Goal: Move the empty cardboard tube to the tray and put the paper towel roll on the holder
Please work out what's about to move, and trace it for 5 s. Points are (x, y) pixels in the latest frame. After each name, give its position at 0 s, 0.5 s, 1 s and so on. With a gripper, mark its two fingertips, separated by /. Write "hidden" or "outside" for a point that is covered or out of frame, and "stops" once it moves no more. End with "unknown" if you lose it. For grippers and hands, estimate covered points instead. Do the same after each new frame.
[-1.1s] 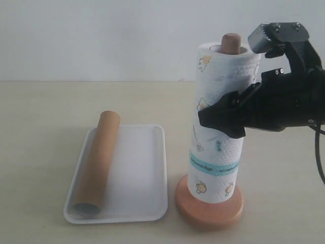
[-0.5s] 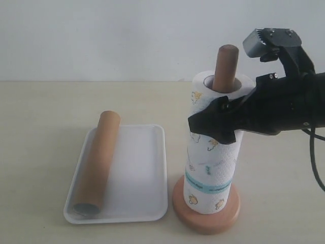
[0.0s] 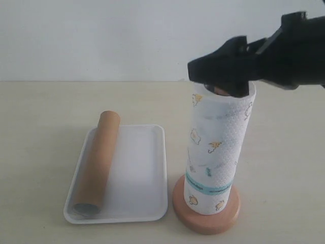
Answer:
robot's right gripper: (189, 68)/(234, 58) outside outside outside outside outside outside outside outside outside outside

